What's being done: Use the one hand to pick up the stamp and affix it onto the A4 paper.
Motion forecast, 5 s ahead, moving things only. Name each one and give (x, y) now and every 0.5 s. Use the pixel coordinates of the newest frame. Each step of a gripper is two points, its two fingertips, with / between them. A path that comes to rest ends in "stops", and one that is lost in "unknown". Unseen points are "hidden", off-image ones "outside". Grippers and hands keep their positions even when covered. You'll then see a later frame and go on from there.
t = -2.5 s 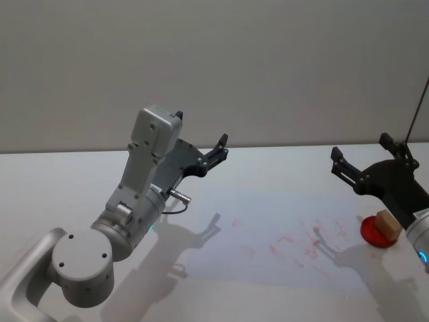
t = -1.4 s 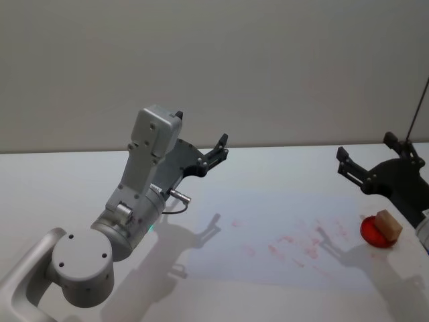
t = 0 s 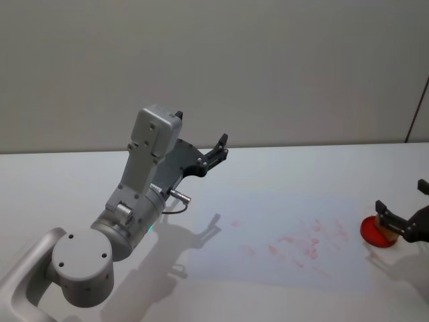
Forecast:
wooden block stamp: (388, 225) (388, 225) (388, 225) (388, 225) (388, 225) (388, 225) (388, 224) (390, 217) (376, 204) (330, 200) (295, 204)
robot's right gripper: (378, 207)/(418, 187) (381, 219)/(421, 199) (385, 225)/(424, 207) (380, 230)/(419, 213) (374, 230)/(412, 214) (371, 227)/(401, 214) (375, 218)/(388, 213) (381, 209)/(390, 206) (371, 196)/(379, 193) (321, 189)/(329, 185) (286, 198)/(294, 193)

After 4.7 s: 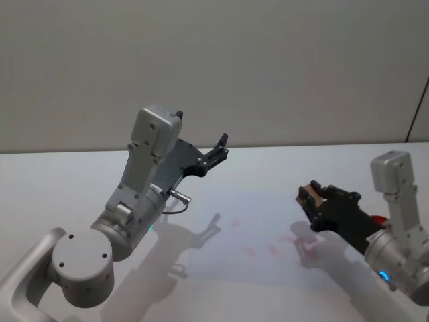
wooden block stamp: (310, 199) (292, 208) (286, 217) (284, 222) (283, 223) (286, 223) (313, 219) (340, 215) (367, 211) (377, 215) (386, 220)
robot's right gripper: (303, 193)/(311, 188) (282, 201)/(290, 196) (277, 211)/(284, 207) (275, 217)/(282, 212) (274, 220)/(282, 215) (277, 217)/(284, 212) (285, 188)/(293, 184) (317, 187)/(325, 183) (358, 203)/(367, 199) (376, 212)/(385, 208) (377, 216)/(390, 209)

